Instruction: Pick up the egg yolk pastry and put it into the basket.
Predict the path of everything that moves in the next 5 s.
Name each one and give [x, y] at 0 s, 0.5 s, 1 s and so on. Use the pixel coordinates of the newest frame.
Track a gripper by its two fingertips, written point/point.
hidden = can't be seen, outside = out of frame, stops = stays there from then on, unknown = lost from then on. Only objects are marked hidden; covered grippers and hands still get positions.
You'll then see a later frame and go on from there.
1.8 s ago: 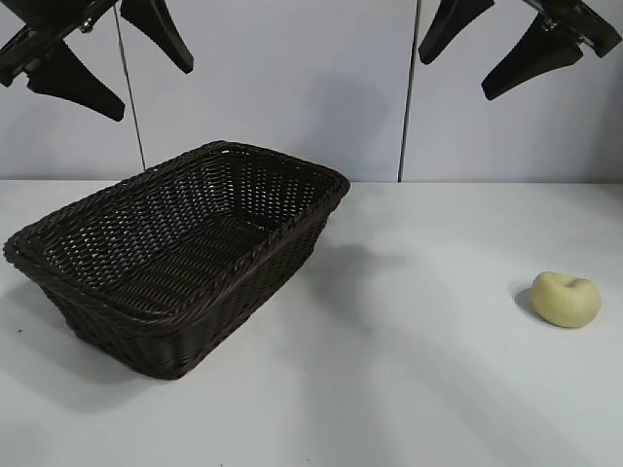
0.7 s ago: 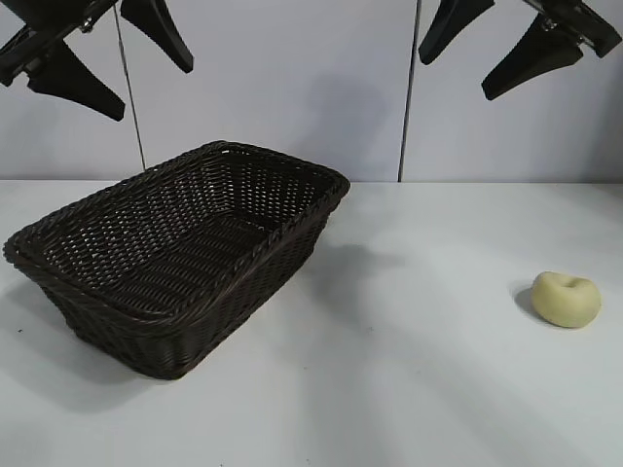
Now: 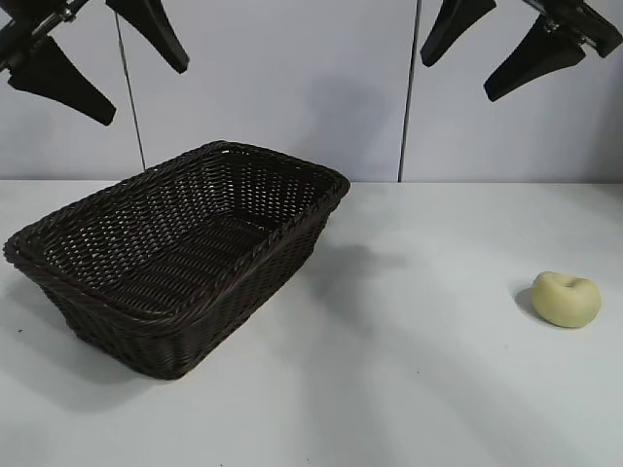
dark wicker basket: [178, 256] [178, 256] [178, 256] [178, 256] [183, 255] [200, 254] [216, 252] [269, 234] [298, 238] [308, 250] [306, 265]
robot's left gripper: [136, 122]/[185, 89] [34, 178]/[99, 146] outside/[59, 218] [5, 279]/[69, 231] [42, 347]/[103, 302] [76, 353]/[108, 327] [95, 324]/[105, 316] [118, 257]/[129, 251] [165, 247]/[175, 244] [179, 267]/[188, 264] [182, 279]/[194, 275]

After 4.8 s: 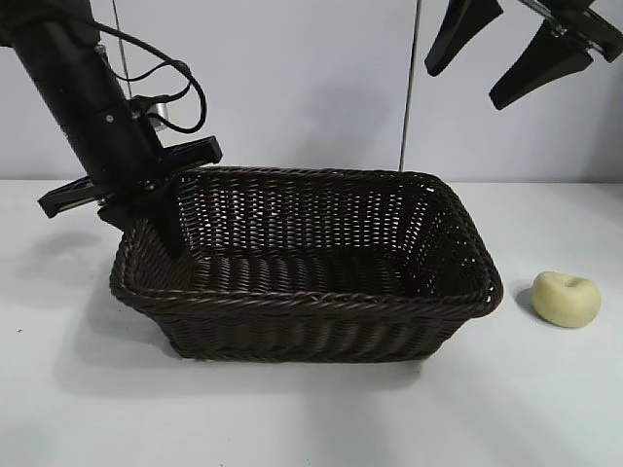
pale yellow egg yolk pastry: [566, 300] [566, 300] [566, 300] [566, 300] [566, 300] [566, 300] [566, 300] [566, 300] [566, 300] [565, 299] [567, 280]
robot's left gripper: [181, 272]/[189, 269] [171, 280]/[212, 268] [136, 230]/[184, 220] [139, 137]/[189, 116] [156, 138]/[204, 115] [167, 151]/[214, 127] stops
robot's right gripper: [436, 88]/[480, 111] [436, 88]/[480, 111] [437, 88]/[480, 111] [437, 88]/[480, 111] [437, 88]/[480, 111] [437, 89]/[481, 111] [512, 118]/[560, 130] [555, 185]/[606, 195] [542, 271]/[593, 280] [561, 312]/[613, 317] [571, 320]/[585, 321]

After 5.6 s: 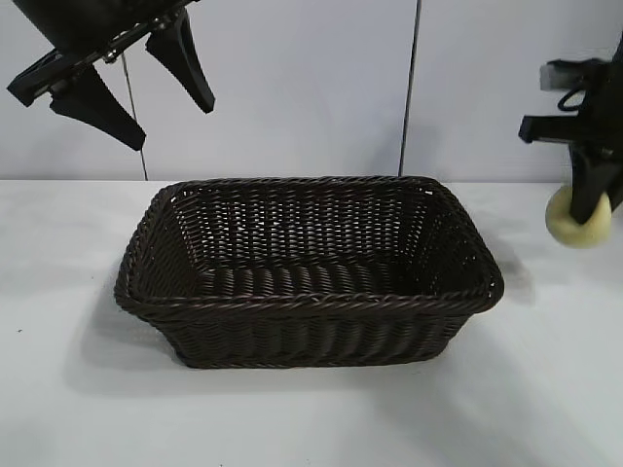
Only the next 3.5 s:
pale yellow egg yolk pastry: [578, 216] [562, 142] [501, 117] [425, 122] [359, 143] [344, 275] [340, 280] [340, 280]
robot's right gripper: [582, 242]/[591, 242] [567, 151]/[575, 153] [517, 131]/[524, 134] [398, 139]/[406, 142] [356, 148]/[364, 150] [333, 145]/[385, 158] [375, 141]/[428, 156] [443, 130]/[495, 147]

